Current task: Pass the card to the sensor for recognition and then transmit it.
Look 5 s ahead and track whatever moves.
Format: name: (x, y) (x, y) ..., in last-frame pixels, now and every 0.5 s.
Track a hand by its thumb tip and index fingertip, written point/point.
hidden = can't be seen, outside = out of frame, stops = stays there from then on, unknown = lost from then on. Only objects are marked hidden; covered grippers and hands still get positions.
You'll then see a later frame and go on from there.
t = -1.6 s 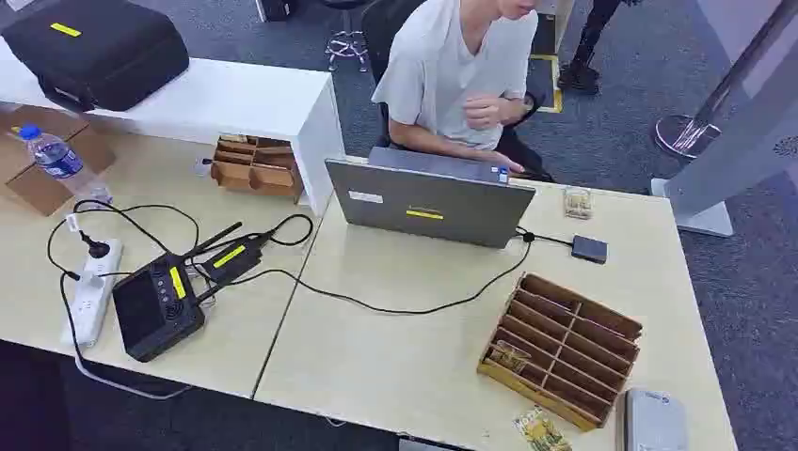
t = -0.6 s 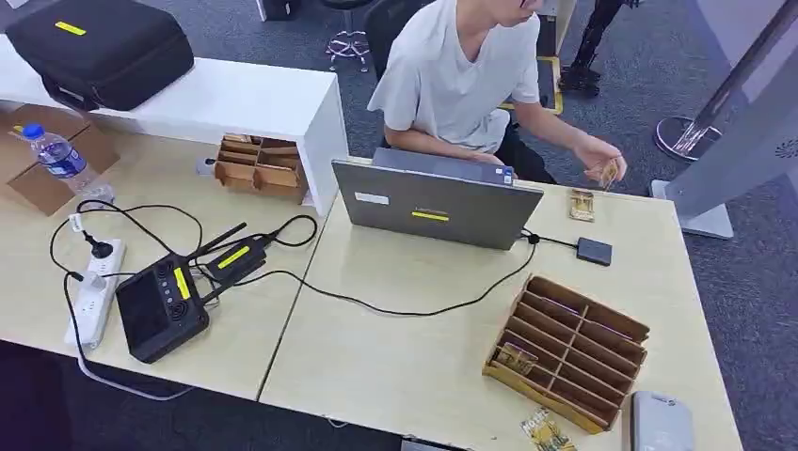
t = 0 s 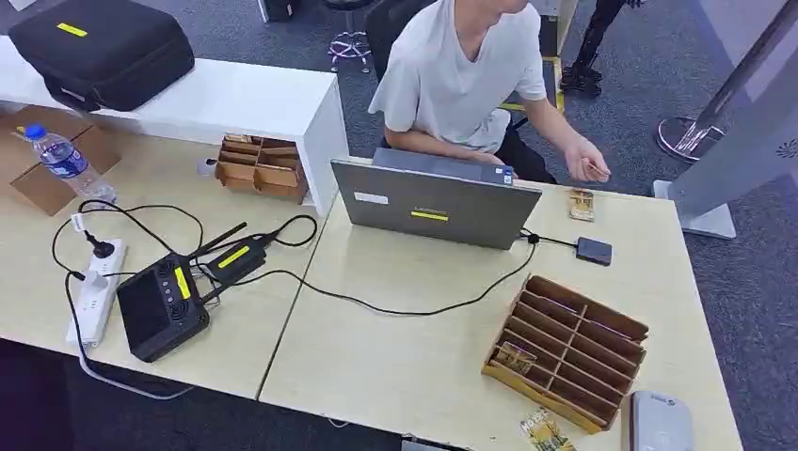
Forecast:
tan picture card: (597, 168) (709, 138) (743, 131) (660, 159) (595, 181) (604, 178) (619, 176) (629, 187) (667, 238) (717, 322) (696, 353)
black smartphone: hidden hidden hidden hidden hidden hidden hidden hidden (516, 164) (496, 151) (500, 151)
five-fingered robot hand: outside outside outside outside (627, 178)/(647, 100) (625, 178)/(627, 137) (624, 178)/(618, 165) (627, 187)/(632, 171) (664, 236)/(669, 218) (714, 322)/(718, 309) (691, 352)/(691, 340)
human hand on the right: (602, 166)/(608, 176) (722, 136)/(715, 148) (758, 129)/(745, 140) (672, 155)/(659, 163) (602, 176)/(591, 183) (599, 176)/(589, 188) (601, 162)/(593, 179) (590, 128)/(587, 138) (509, 159)/(516, 170) (509, 160)/(520, 176) (513, 162)/(524, 177)
human hand on the left: (503, 163)/(497, 169) (499, 162)/(495, 169) (496, 162)/(494, 169) (497, 162)/(495, 169) (497, 162)/(495, 169) (497, 162)/(495, 169) (497, 162)/(495, 169) (499, 162)/(497, 170) (500, 160)/(500, 168) (484, 148)/(486, 160) (488, 150)/(489, 162)

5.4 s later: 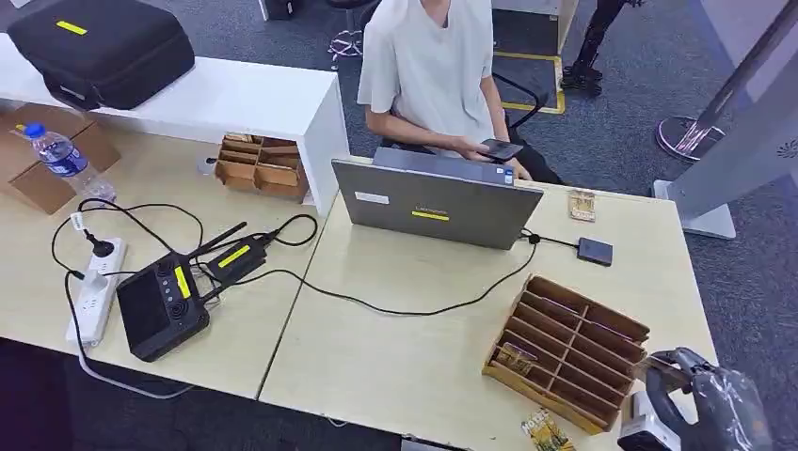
tan picture card: (660, 373) (662, 380) (723, 392) (716, 406) (705, 417) (707, 402) (718, 368) (740, 271) (686, 176) (628, 133) (595, 122)
five-fingered robot hand: (653, 371)/(653, 359) (656, 377)/(656, 364) (713, 390)/(722, 376) (706, 404)/(715, 390) (696, 414)/(705, 400) (698, 399)/(709, 387) (710, 364)/(723, 354) (731, 268)/(744, 255) (675, 176)/(679, 155) (619, 137)/(622, 117) (587, 135)/(587, 107)
human hand on the right: (515, 162)/(527, 178) (515, 162)/(527, 178) (516, 163)/(529, 178) (516, 163)/(529, 178) (516, 164)/(528, 178) (515, 165)/(527, 179) (515, 166)/(527, 179) (531, 163)/(546, 172) (539, 157)/(584, 159) (548, 148)/(593, 140) (555, 145)/(592, 127)

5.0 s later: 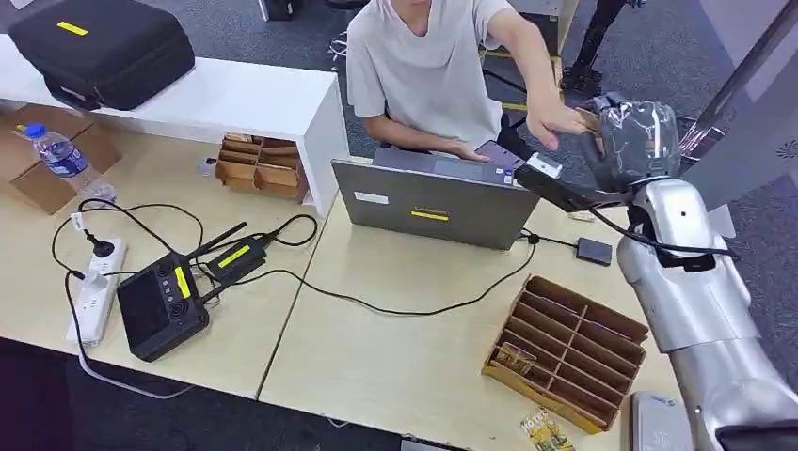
tan picture card: (595, 122) (596, 182) (580, 199) stops
five-fingered robot hand: (587, 135)/(587, 107) (567, 178)/(580, 92) (580, 218)/(602, 138) (595, 280)/(616, 201) (598, 317)/(612, 244) (592, 359)/(598, 289) (541, 409)/(537, 338) (536, 406)/(532, 331) (586, 329)/(586, 254) (608, 310)/(608, 234) (621, 310)/(627, 235)
human hand on the right: (555, 145)/(592, 127) (589, 178)/(603, 181) (586, 186)/(602, 188) (592, 186)/(612, 189) (568, 198)/(600, 205) (570, 197)/(597, 206) (567, 197)/(594, 204) (566, 193)/(616, 193) (515, 168)/(524, 179) stops

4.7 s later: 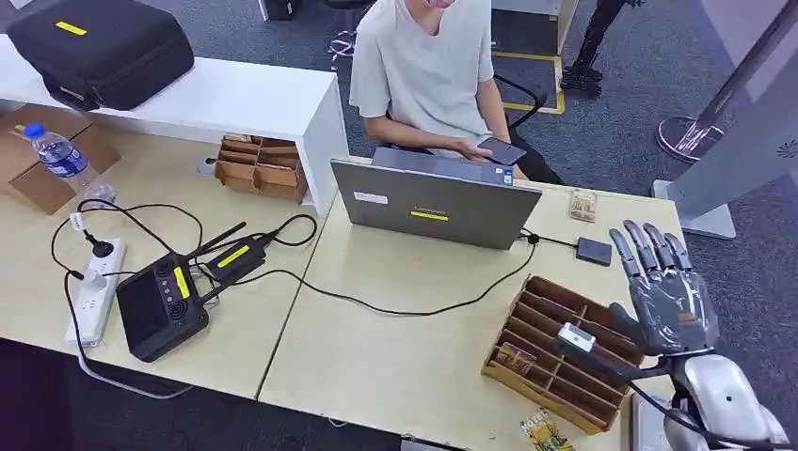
five-fingered robot hand: (612, 305)/(612, 230) (626, 313)/(637, 238) (637, 319)/(654, 243) (642, 323)/(658, 246) (637, 339)/(649, 263) (637, 363)/(646, 287) (639, 376)/(649, 299) (624, 365)/(632, 287) (612, 359)/(620, 282) (602, 356)/(610, 280) (601, 344)/(608, 310)

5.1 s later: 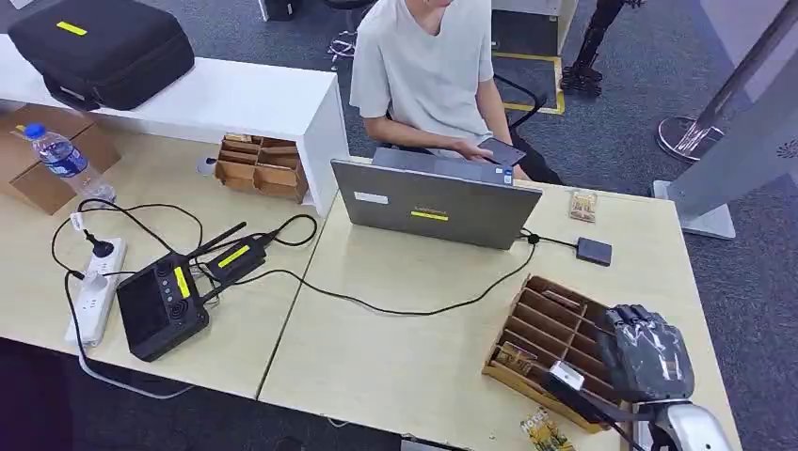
yellow picture card: (608, 336) hidden hidden hidden hidden hidden hidden (557, 117) hidden hidden hidden
five-fingered robot hand: (601, 341)/(608, 318) (600, 339)/(605, 320) (600, 336)/(601, 323) (614, 305)/(612, 292) (622, 277)/(621, 264) (627, 255)/(626, 242) (590, 192)/(590, 177) (554, 130)/(554, 112) (546, 141)/(547, 95) (539, 153)/(541, 77) (548, 162)/(552, 80)
human hand on the right: (515, 167)/(527, 179) (516, 168)/(530, 179) (517, 169)/(532, 179) (519, 171)/(535, 179) (554, 168)/(580, 179) (557, 208)/(579, 211) (548, 169)/(567, 176) (539, 130)/(556, 141) (543, 138)/(560, 142) (548, 145)/(564, 144) (566, 151)/(583, 153)

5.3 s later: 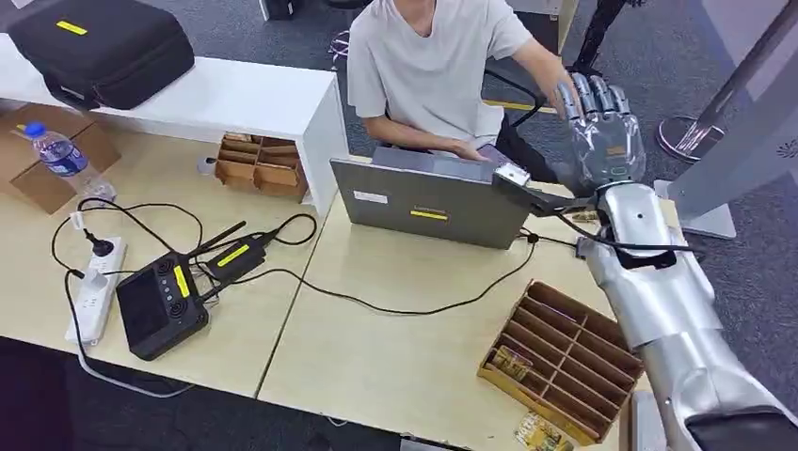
five-fingered robot hand: (556, 167)/(561, 85) (617, 182)/(630, 95) outside outside outside outside outside outside outside outside outside
human hand on the right: (579, 153)/(596, 159) (566, 176)/(583, 181) (520, 171)/(534, 180) (519, 169)/(533, 180) (515, 167)/(530, 178) (515, 167)/(530, 178) (515, 167)/(530, 178) (515, 167)/(530, 178) (520, 162)/(534, 173) (511, 154)/(523, 166) (465, 151)/(477, 168)

